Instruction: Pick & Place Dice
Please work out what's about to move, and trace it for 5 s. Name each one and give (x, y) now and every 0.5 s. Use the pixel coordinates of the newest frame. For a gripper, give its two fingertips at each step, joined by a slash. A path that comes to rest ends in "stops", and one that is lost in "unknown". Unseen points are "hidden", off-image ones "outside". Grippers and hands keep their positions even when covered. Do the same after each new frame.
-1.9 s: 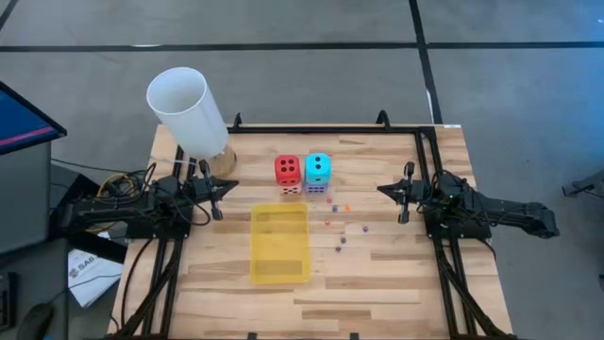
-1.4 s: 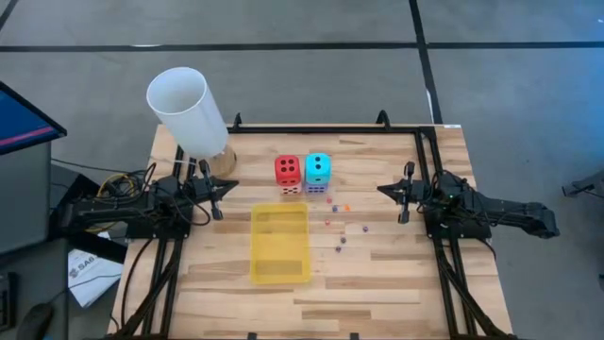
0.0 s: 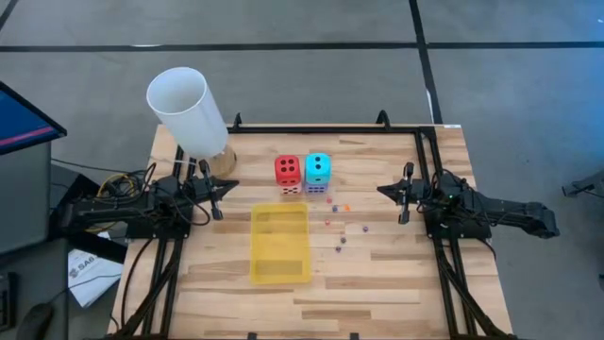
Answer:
robot's left gripper: (239, 182)/(239, 182) (239, 180)/(239, 180) (238, 178)/(238, 178) (253, 181)/(253, 181) (279, 177)/(279, 177) (288, 166)/(288, 166) (285, 160)/(290, 168) (283, 155)/(292, 174) stops

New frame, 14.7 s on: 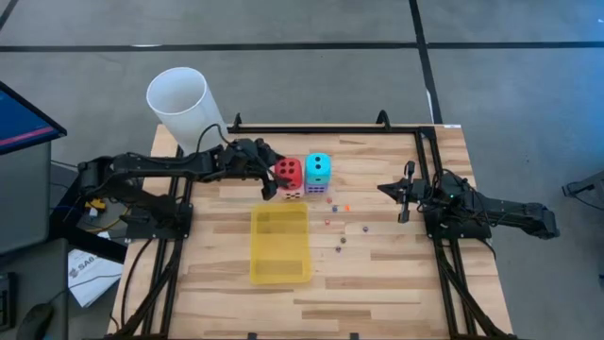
large red die: (289, 174) (288, 196) (281, 219) (274, 229) (273, 229) (273, 227) (275, 226) stops
robot's left gripper: (286, 160)/(291, 180) (288, 180)/(291, 203) (279, 203)/(284, 226) (273, 217)/(278, 239) (272, 214)/(277, 235) (272, 212)/(277, 234) (273, 212)/(278, 235) (276, 211)/(281, 234) stops
robot's right gripper: (377, 187)/(377, 187) (378, 187)/(378, 187) (377, 187)/(378, 187) (377, 190)/(377, 190) (365, 196)/(365, 196) (332, 203)/(332, 203) (309, 206)/(309, 206) (307, 206)/(307, 206) (307, 210)/(307, 210) (293, 217)/(293, 217) (296, 217)/(296, 217)

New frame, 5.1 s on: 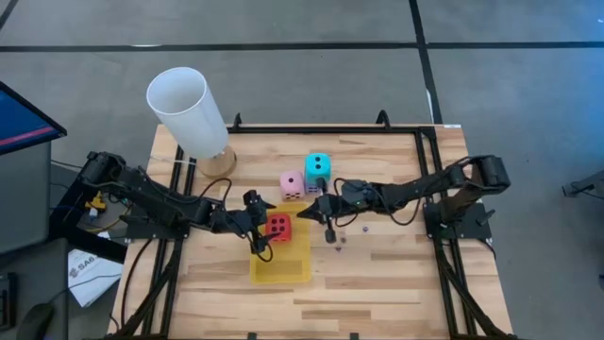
large red die: (278, 228) (278, 228) (278, 228) (278, 228) (278, 228) (287, 228) (296, 227) (293, 225) (290, 223) (285, 219) (284, 221)
yellow plastic tray: (280, 243) (280, 243) (280, 243) (280, 243) (280, 243) (288, 243) (296, 242) stops
robot's right gripper: (298, 216)/(298, 216) (306, 215)/(306, 215) (300, 226)/(300, 226) (300, 229)/(300, 229) (301, 232)/(301, 232) (309, 236)/(309, 236) (318, 236)/(318, 236) (302, 233)/(302, 233) (303, 225)/(303, 225) (298, 221)/(298, 221) (297, 222)/(297, 222)

